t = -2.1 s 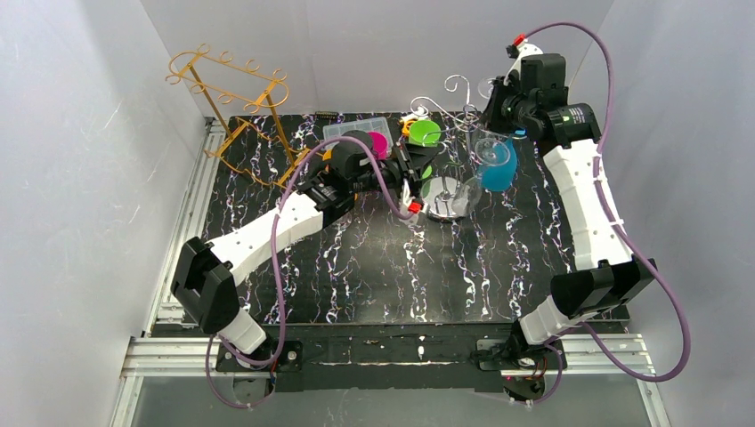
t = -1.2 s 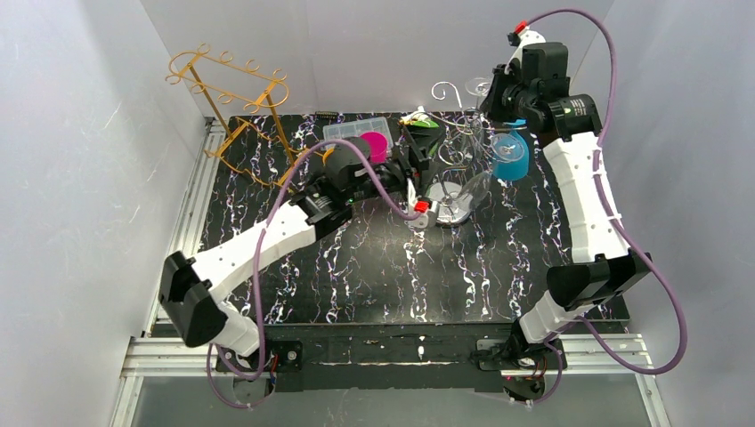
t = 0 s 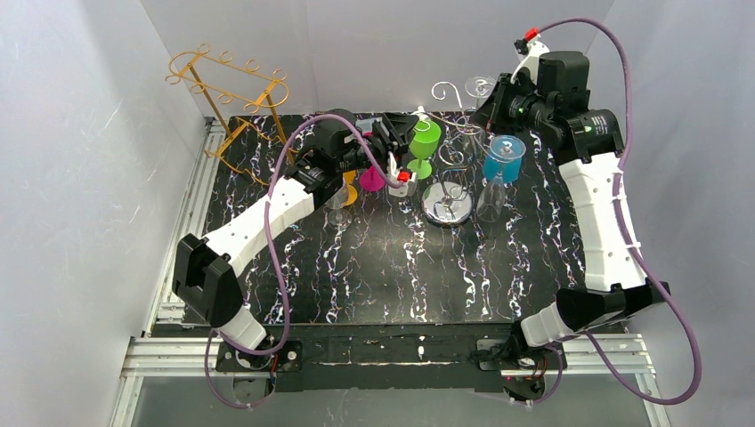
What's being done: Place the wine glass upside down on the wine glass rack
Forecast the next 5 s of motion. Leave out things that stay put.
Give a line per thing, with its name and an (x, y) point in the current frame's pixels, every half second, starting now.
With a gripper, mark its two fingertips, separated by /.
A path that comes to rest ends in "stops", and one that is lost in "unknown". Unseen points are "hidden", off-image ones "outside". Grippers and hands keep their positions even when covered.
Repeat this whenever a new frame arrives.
robot's left gripper: (421, 121)/(419, 131) (423, 129)/(423, 130) (427, 130)/(427, 130) (383, 105)/(390, 144) (272, 142)/(305, 167) (229, 166)/(268, 177) (220, 173)/(260, 181) stops
robot's right gripper: (472, 118)/(472, 118) (468, 126)/(469, 126) (476, 125)/(476, 125) (466, 121)/(476, 121) (390, 124)/(410, 117) (319, 195)/(342, 177) (311, 202)/(328, 186) (309, 203)/(323, 189) (312, 193)/(326, 180) (317, 192)/(328, 182) (323, 200)/(326, 197)

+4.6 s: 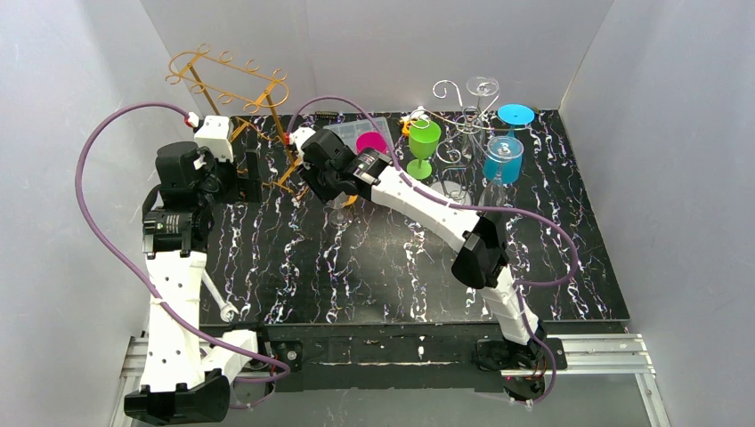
clear wine glass: (335, 201) (338, 202) (340, 203) (345, 211) (348, 220) (339, 189) (331, 170) (326, 174) (327, 180) (325, 192) (321, 204)
robot's left gripper: (220, 170)/(260, 178) (221, 170)/(262, 177) (226, 171)/(266, 179) (236, 174)/(273, 181) (240, 174)/(277, 182) (270, 189)/(299, 201) (294, 198)/(315, 209) (300, 193)/(314, 201) (304, 194)/(304, 194) (295, 182)/(295, 182) (279, 171)/(279, 172)
robot's right gripper: (318, 194)/(326, 186) (323, 200)/(325, 198) (331, 202)/(333, 200) (337, 199)/(339, 197) (342, 217)/(344, 215) (345, 169)/(348, 167) (341, 165)/(344, 163) (330, 169)/(332, 167) (336, 182)/(339, 181) (338, 200)/(352, 188) (343, 213)/(369, 192)

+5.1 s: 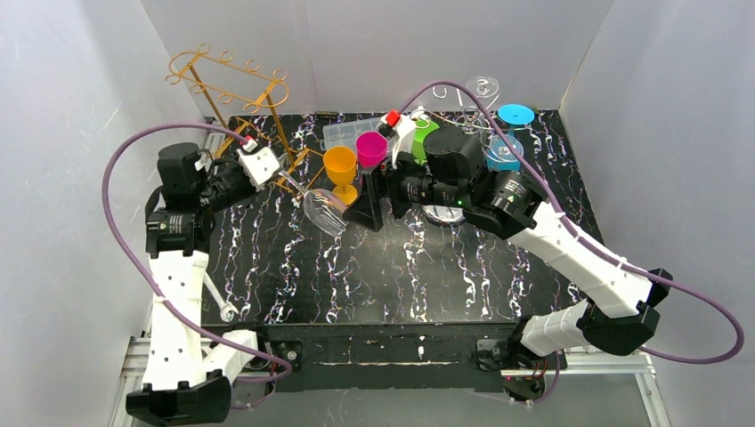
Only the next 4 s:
clear wine glass: (320, 206) (319, 207) (318, 207) (317, 208) (364, 198) (410, 188) (447, 180) stops
robot's left gripper: (279, 169)/(279, 170) (288, 172)/(288, 173) (290, 168)/(290, 169) (296, 170)/(296, 170) (290, 152)/(304, 194) (291, 160)/(308, 204) (296, 163)/(311, 205) stops
robot's right gripper: (343, 214)/(368, 193) (324, 225)/(344, 203) (317, 236)/(334, 213) (304, 245)/(321, 221) (340, 242)/(359, 222) (404, 229)/(431, 216) (429, 204)/(456, 200) (424, 204)/(450, 200) (425, 196)/(451, 193)

